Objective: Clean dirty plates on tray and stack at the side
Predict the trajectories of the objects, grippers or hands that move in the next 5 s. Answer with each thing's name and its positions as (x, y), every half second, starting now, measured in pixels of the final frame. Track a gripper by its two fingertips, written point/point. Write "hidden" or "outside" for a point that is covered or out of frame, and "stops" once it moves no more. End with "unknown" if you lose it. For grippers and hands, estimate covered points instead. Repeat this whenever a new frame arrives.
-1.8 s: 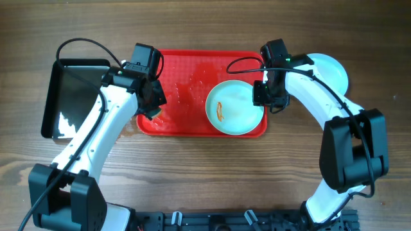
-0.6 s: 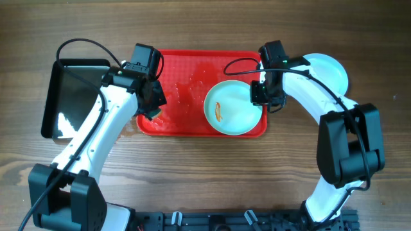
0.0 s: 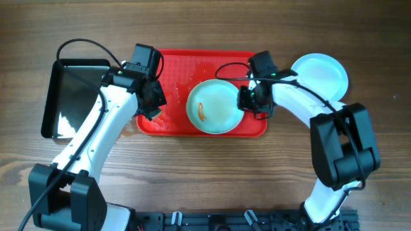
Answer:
light blue plate with sauce stain: (215, 107) (203, 100) (191, 94) (189, 96) (193, 101) stops
green and orange sponge: (153, 112) (160, 103) (166, 93) (181, 95) (194, 102) (180, 104) (179, 102) (178, 99) (178, 96) (180, 93) (181, 90)
robot's left gripper: (150, 103)/(151, 103) (151, 103)/(151, 103) (166, 89)/(166, 89) (179, 93)/(179, 93) (198, 102)/(198, 102) (173, 102)/(173, 102) (205, 101)/(205, 101) (170, 102)/(170, 102) (193, 93)/(193, 93) (188, 112)/(188, 112) (170, 77)/(170, 77)
robot's right gripper: (240, 107)/(242, 108) (236, 111)/(236, 112) (215, 95)/(215, 95) (219, 107)/(220, 107) stops

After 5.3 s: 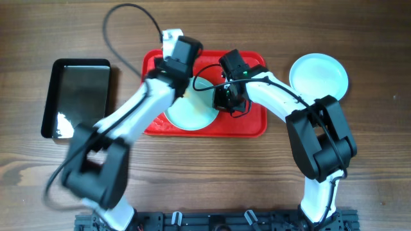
light blue plate with sauce stain: (191, 103) (224, 80) (240, 49) (223, 62) (250, 55) (298, 72) (318, 79) hidden hidden hidden (319, 79)
green and orange sponge: (182, 89) (162, 96) (162, 96) (162, 96) (162, 96) (162, 96) (151, 87) (124, 87) (91, 98) (89, 98) (92, 94)
robot's left gripper: (171, 59)/(171, 59) (162, 89)/(162, 89) (161, 90)/(161, 90) (161, 90)/(161, 90) (161, 90)/(161, 90) (161, 90)/(161, 90) (162, 83)/(162, 83) (79, 83)/(79, 83) (71, 98)/(86, 82) (76, 113)/(76, 113) (84, 87)/(84, 87)
robot's right gripper: (218, 108)/(218, 108) (269, 63)/(270, 63) (262, 42)/(262, 42) (246, 52)/(246, 51) (283, 50)/(283, 50) (350, 89)/(351, 89) (302, 54)/(315, 72) (203, 87)/(227, 90) (224, 77)/(250, 82) (241, 87)/(269, 91) (238, 91)/(266, 97)

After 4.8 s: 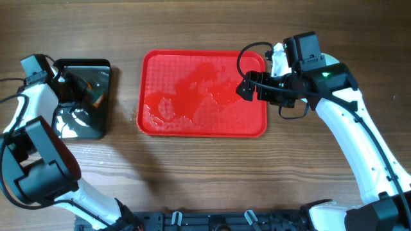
robot's left gripper: (86, 91)/(86, 91) (66, 89)/(83, 63) (67, 89)/(83, 63) (67, 89)/(83, 63) (67, 89)/(83, 63) (67, 89)/(83, 63) (75, 115)/(93, 89) (110, 126)/(135, 115) (106, 123)/(134, 119) (104, 122)/(137, 121) (102, 121)/(137, 122)
robot's right gripper: (238, 90)/(266, 96) (270, 131)/(304, 131) (281, 143)/(315, 141) (282, 123)/(316, 110) (300, 117)/(336, 117) stops

